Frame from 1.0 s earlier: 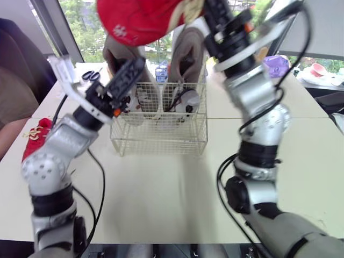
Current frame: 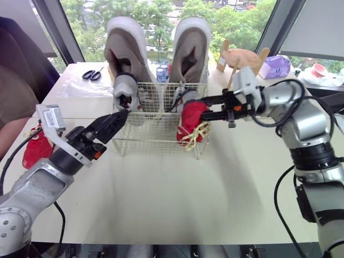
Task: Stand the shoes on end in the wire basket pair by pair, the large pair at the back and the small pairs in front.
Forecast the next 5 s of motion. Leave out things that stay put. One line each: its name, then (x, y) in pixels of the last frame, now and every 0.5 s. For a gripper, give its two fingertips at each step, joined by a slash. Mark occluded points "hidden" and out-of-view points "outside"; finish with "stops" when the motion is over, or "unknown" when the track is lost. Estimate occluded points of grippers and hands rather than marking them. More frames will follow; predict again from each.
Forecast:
small red shoe: (41, 144) (41, 144) (41, 144) (40, 145) (40, 145) (41, 144) (46, 60) (115, 90) (135, 98) (136, 101) (140, 103)
left gripper: (125, 110)/(128, 112) (123, 110)/(125, 112) (69, 110)/(73, 112) (37, 123)/(40, 126) (41, 126)/(47, 130) (42, 128)/(46, 130) (33, 36)/(41, 37) (108, 72)/(116, 72) (130, 83)/(140, 84) (134, 86)/(144, 87) (140, 92)/(150, 92)
right gripper: (192, 102)/(200, 117) (188, 101)/(191, 131) (208, 53)/(210, 90) (198, 115)/(211, 149) (198, 110)/(206, 145) (196, 109)/(202, 144) (198, 95)/(204, 127) (194, 99)/(200, 128) (196, 100)/(202, 128) (202, 99)/(205, 126) (204, 97)/(207, 125)

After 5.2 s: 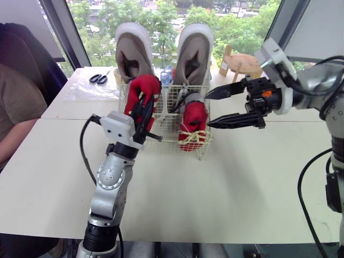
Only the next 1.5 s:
small red shoe: (142, 104) (141, 103) (139, 107) (131, 117)
left gripper: (144, 95)/(154, 95) (142, 93)/(153, 94) (144, 100)/(154, 101) (133, 112)/(142, 111)

